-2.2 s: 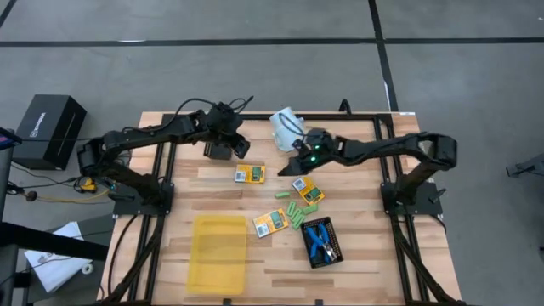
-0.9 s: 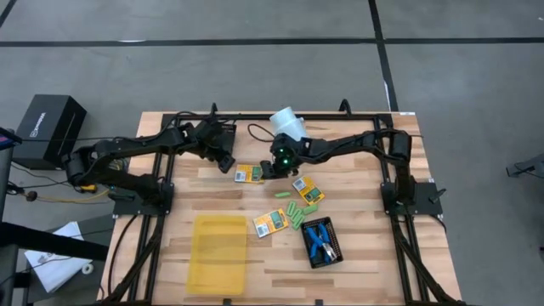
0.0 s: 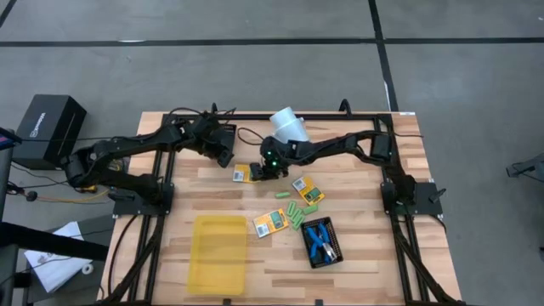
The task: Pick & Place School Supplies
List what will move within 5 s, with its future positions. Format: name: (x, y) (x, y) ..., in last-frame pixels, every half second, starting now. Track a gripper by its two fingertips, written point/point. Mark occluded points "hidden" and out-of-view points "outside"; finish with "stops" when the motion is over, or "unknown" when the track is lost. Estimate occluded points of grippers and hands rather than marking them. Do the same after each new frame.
yellow crayon box: (247, 173) (241, 174) (239, 172) (244, 165) (236, 180) (225, 203) (220, 222) (214, 239) (223, 251) (230, 263) (230, 263)
robot's left gripper: (230, 151)/(234, 155) (229, 150)/(233, 154) (229, 149)/(233, 153) (228, 144)/(232, 147) (229, 143)/(233, 147) (231, 141)/(235, 145) (234, 138)/(239, 141) stops
robot's right gripper: (252, 179)/(258, 179) (252, 176)/(252, 176) (248, 172)/(248, 172) (245, 166)/(245, 166) (242, 184)/(242, 184) (238, 212)/(238, 212) (234, 229)/(234, 229) (220, 240)/(220, 240) (219, 238)/(221, 238) (223, 214)/(224, 215) (279, 182)/(280, 178)

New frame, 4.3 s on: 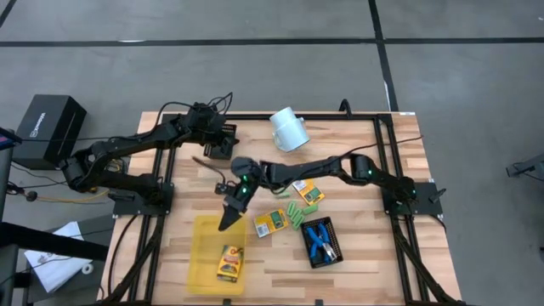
robot's left gripper: (235, 137)/(239, 141) (236, 138)/(240, 141) (242, 146)/(245, 151) (244, 151)/(247, 155) stops
robot's right gripper: (220, 228)/(222, 229) (251, 194)/(252, 192) (316, 177)/(320, 172) (333, 189)/(338, 190) (329, 188)/(334, 190) (317, 195)/(322, 195) (312, 193)/(315, 194) (312, 191)/(312, 191) (315, 194)/(319, 195) (315, 198)/(320, 199) (313, 200)/(317, 201)

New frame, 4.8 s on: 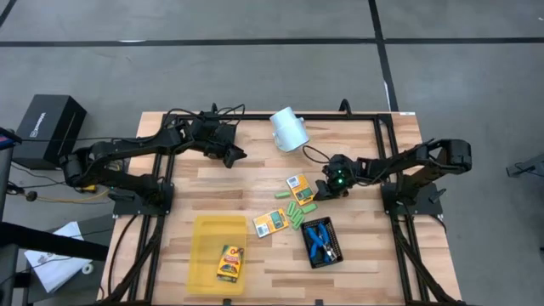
robot's right gripper: (314, 201)/(318, 202) (313, 195)/(317, 196) (301, 131)/(300, 131) (283, 161)/(285, 157) (284, 187)/(286, 185) (321, 153)/(320, 153) (370, 128)/(370, 126) (347, 165)/(351, 163) (335, 183)/(338, 180) (326, 186)/(329, 184) (315, 190)/(318, 187)

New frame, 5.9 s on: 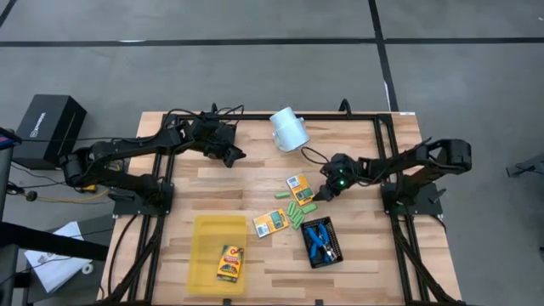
yellow crayon box: (301, 190) (301, 190) (298, 188) (297, 187) (297, 187) (285, 184) stops
green eraser: (282, 195) (282, 195) (282, 195) (282, 195) (282, 195) (271, 195) (271, 195) (271, 195) hidden hidden hidden
robot's left gripper: (243, 152)/(246, 155) (243, 152)/(246, 155) (243, 152)/(246, 156) (243, 152)/(246, 156) (243, 152)/(246, 156) (243, 154)/(246, 158) (243, 152)/(246, 156) (263, 183)/(261, 190) (284, 197)/(281, 202) (284, 209)/(281, 215) (286, 205)/(282, 211)
robot's right gripper: (314, 205)/(318, 202) (310, 199)/(314, 197) (307, 193)/(310, 191) (312, 193)/(315, 191) (311, 195)/(314, 193) (293, 194)/(296, 192) (290, 176)/(293, 175) (292, 154)/(293, 153) (295, 161)/(294, 159) (299, 162)/(297, 161) (300, 164)/(298, 163)

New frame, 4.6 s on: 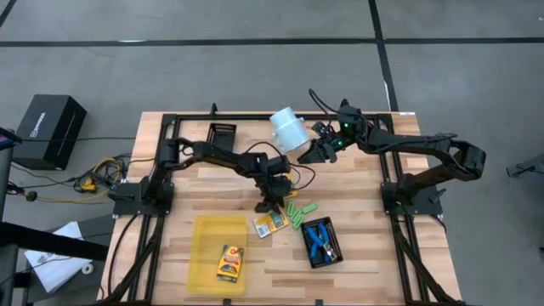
yellow crayon box: (271, 223) (271, 223) (271, 223) (270, 223) (269, 226) (275, 224) (285, 209) (283, 189) (252, 217) (221, 254) (212, 270)
robot's left gripper: (284, 207)/(281, 212) (283, 208)/(280, 213) (283, 206)/(279, 211) (281, 210)/(277, 215) (278, 214)/(278, 215) (287, 208)/(287, 208) (289, 200)/(289, 200) (283, 174)/(283, 174) (255, 206)/(255, 206) (223, 244)/(223, 244) (216, 252)/(217, 255)
robot's right gripper: (299, 163)/(297, 161) (301, 165)/(299, 163) (300, 165)/(298, 163) (301, 165)/(299, 163) (301, 165)/(299, 163) (301, 160)/(298, 158) (306, 118)/(303, 115) (333, 100)/(330, 96) (336, 104)/(333, 100) (327, 116)/(323, 112) (327, 118)/(323, 114)

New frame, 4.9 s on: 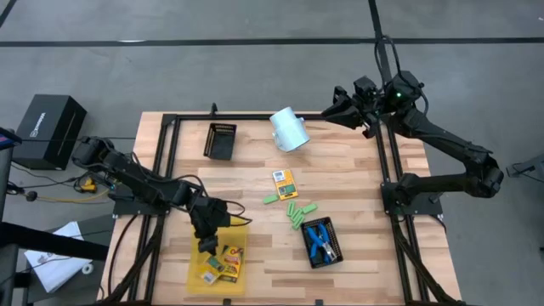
robot's left gripper: (215, 253)/(215, 256) (224, 241)/(226, 249) (248, 190)/(250, 197) (283, 176)/(282, 187) (288, 194)/(287, 204) (285, 194)/(286, 203) (285, 191)/(286, 199) (284, 183)/(285, 189) (285, 188)/(285, 188) (288, 180)/(288, 180) (266, 167)/(266, 167)
robot's right gripper: (326, 118)/(323, 114) (327, 117)/(323, 113) (329, 113)/(326, 110) (331, 117)/(327, 113) (334, 120)/(330, 116) (333, 127)/(328, 123) (332, 132)/(327, 127) stops

